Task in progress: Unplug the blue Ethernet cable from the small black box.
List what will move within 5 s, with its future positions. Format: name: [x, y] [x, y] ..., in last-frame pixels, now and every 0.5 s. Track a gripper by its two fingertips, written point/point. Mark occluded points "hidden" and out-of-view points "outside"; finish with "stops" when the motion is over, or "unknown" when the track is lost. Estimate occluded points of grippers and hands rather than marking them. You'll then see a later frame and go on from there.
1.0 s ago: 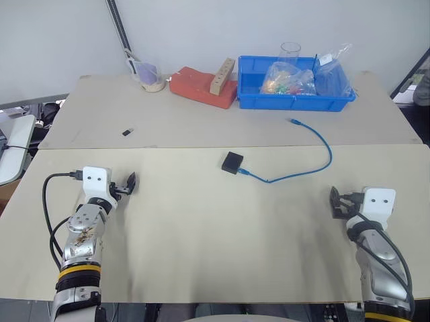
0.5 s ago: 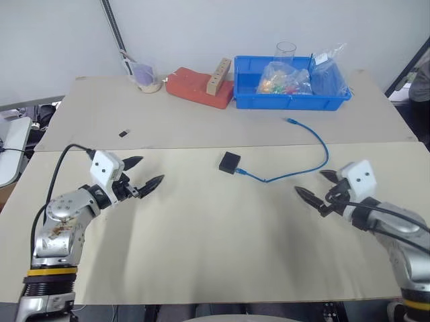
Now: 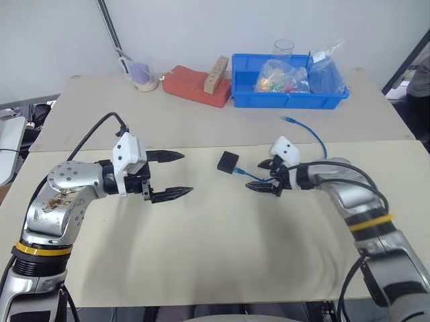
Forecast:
small black box: [228, 162] [226, 162] [224, 165] [218, 163] [213, 162] [215, 163] [219, 169] [222, 170] [223, 173] [226, 177] [230, 182]
blue Ethernet cable: [300, 160] [298, 159] [296, 158] [290, 153] [287, 153] [288, 154] [289, 161] [290, 164] [290, 167] [293, 170] [294, 174]
left gripper: [185, 156]/[193, 188] [189, 166]/[197, 200] [189, 167]/[198, 196] [200, 161]/[210, 176] [217, 162]/[221, 173] [218, 166]/[222, 172] [221, 171]/[224, 178] [223, 172]/[226, 180] [224, 174]/[226, 182] [227, 178]/[229, 187] [231, 183]/[233, 191]
right gripper: [257, 166]/[245, 185] [240, 166]/[233, 177] [236, 171]/[234, 175] [233, 164]/[233, 171] [228, 162]/[229, 172] [227, 161]/[228, 179] [236, 164]/[235, 180] [230, 167]/[228, 182] [234, 178]/[233, 181] [237, 182]/[236, 186] [241, 188]/[240, 191]

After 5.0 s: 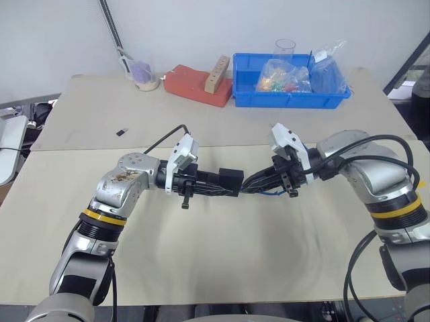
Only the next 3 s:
small black box: [230, 182] [224, 175] [224, 174] [224, 174] [223, 174] [214, 178] [198, 160]
blue Ethernet cable: [294, 174] [291, 168] [291, 167] [291, 167] [291, 168] [314, 171] [312, 174]
left gripper: [231, 183]/[233, 191] [225, 176]/[227, 184] [224, 174]/[226, 182] [224, 174]/[226, 182] [224, 174]/[226, 182] [214, 179]/[217, 187] [201, 161]/[205, 168]
right gripper: [241, 188]/[240, 191] [237, 178]/[235, 188] [233, 176]/[232, 186] [234, 177]/[233, 185] [235, 180]/[234, 184] [269, 197]/[268, 202] [265, 168]/[261, 197]

